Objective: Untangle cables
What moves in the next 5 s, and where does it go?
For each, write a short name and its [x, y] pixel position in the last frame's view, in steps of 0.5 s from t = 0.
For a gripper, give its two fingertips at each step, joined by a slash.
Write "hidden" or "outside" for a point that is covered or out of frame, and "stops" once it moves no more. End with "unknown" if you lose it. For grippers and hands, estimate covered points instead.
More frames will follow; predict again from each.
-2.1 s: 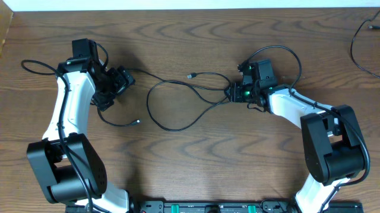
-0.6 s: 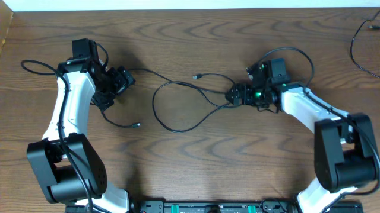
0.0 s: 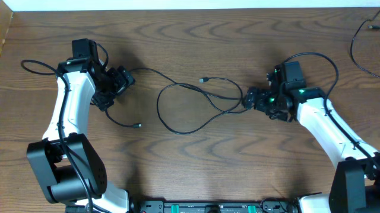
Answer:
long black USB cable: [184, 101] [180, 99] [176, 98] [172, 97] [174, 97] [182, 99] [214, 109] [248, 120] [252, 120] stops
robot's right gripper: [242, 101]/[266, 110] [225, 105]/[246, 116] [217, 102]/[226, 108] [218, 104]/[222, 107] [220, 104]/[221, 104] [223, 104]/[223, 104] [288, 110]/[288, 110] [350, 131]/[350, 131] [368, 136]/[369, 137] [323, 101]/[341, 109] [274, 99]/[299, 89]

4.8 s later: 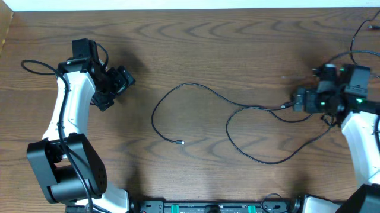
long black USB cable: [254, 120] [254, 120] [254, 120] [270, 110] [312, 98] [343, 93] [353, 80] stops
robot's right gripper: [291, 96]/[319, 95] [259, 110]/[278, 94] [250, 118]/[263, 99] [269, 101]/[269, 101] [341, 109]/[341, 109] outside outside outside outside [312, 72]/[336, 81] [286, 62]/[310, 67]

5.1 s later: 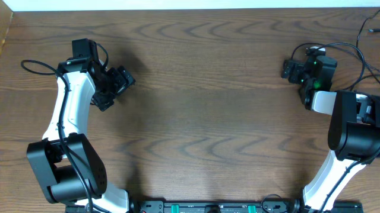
long black USB cable: [354, 80] [354, 80] [354, 80] [354, 80] [358, 88] [364, 96] [366, 100] stops
robot's right gripper: [285, 61]/[309, 66] [288, 63]/[309, 67] [281, 68]/[299, 67] [286, 70]/[286, 70] [303, 80]/[303, 80] [353, 101]/[353, 101] outside outside [358, 105]/[376, 119] [304, 92]/[330, 100] [289, 87]/[322, 89]

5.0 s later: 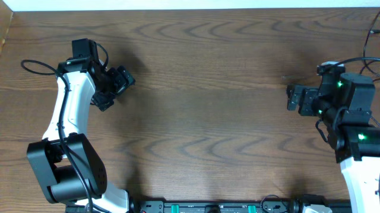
robot's left gripper: [114, 101]/[133, 83] [114, 101]/[133, 83] [114, 101]/[133, 83] [114, 101]/[133, 83] [114, 101]/[133, 83] [114, 101]/[133, 83] [114, 96]/[134, 79] [137, 45]/[165, 46] [140, 42]/[171, 53] [133, 80]/[165, 92] [128, 92]/[159, 102]

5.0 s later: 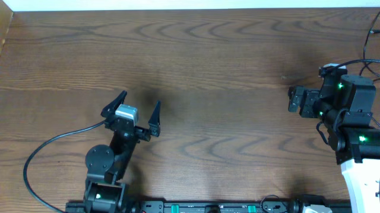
robot's left gripper: [128, 92]/[159, 102] [123, 95]/[155, 103] [120, 109]/[151, 115] [118, 116]/[148, 120] [118, 120]/[147, 121] stops
robot's right gripper: [290, 89]/[323, 91] [290, 90]/[323, 93] [290, 90]/[323, 93] [290, 90]/[323, 93] [290, 90]/[323, 93] [290, 90]/[323, 93] [290, 90]/[323, 93] [290, 90]/[323, 93] [290, 90]/[323, 93] [290, 90]/[324, 93] [301, 95]/[338, 98]

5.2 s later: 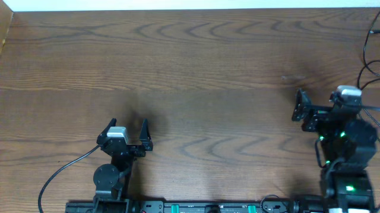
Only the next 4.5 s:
robot's right gripper: [299, 91]/[334, 95] [290, 107]/[318, 112] [289, 116]/[318, 120] [285, 117]/[316, 119] stops

